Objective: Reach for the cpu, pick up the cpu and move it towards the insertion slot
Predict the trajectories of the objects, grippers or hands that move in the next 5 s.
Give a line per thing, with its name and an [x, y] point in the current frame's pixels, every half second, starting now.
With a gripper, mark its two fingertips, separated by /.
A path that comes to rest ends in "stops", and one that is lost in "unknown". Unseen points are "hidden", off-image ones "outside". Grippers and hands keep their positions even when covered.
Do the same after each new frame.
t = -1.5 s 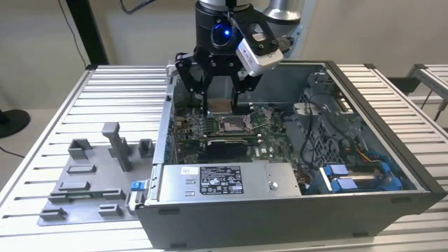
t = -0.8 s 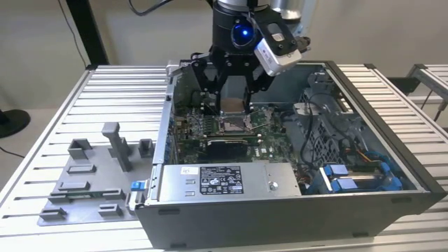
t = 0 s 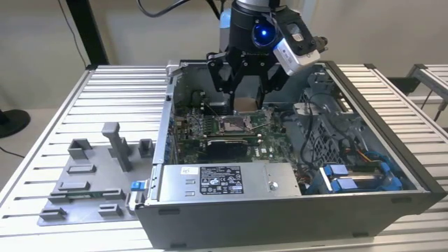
square cpu chip: [245, 105] [248, 105] [251, 104] [253, 104] [253, 103] [253, 102] [253, 100] [253, 99] [252, 96] [252, 93] [251, 90]
gripper: [245, 111]/[245, 111] [251, 111]/[251, 111] [253, 111]/[253, 111] [253, 110]/[253, 110] [253, 109]/[253, 109] [253, 108]/[253, 108] [253, 106]/[253, 106] [253, 105]/[253, 105] [253, 103]/[253, 103] [252, 100]/[252, 100] [251, 96]/[251, 96]

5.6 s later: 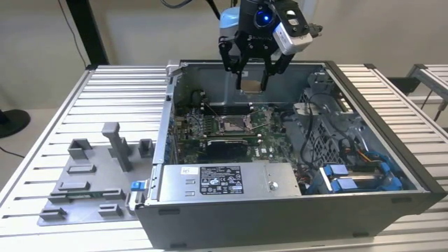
square cpu chip: [251, 87] [250, 84] [250, 83] [250, 83] [250, 83] [248, 80] [246, 76] [244, 73] [243, 71] stops
gripper: [251, 91]/[251, 91] [250, 88]/[250, 88] [250, 87]/[250, 87] [250, 87]/[250, 87] [250, 87]/[250, 87] [249, 83]/[249, 83] [246, 78]/[246, 78] [244, 77]/[244, 77] [243, 74]/[243, 74] stops

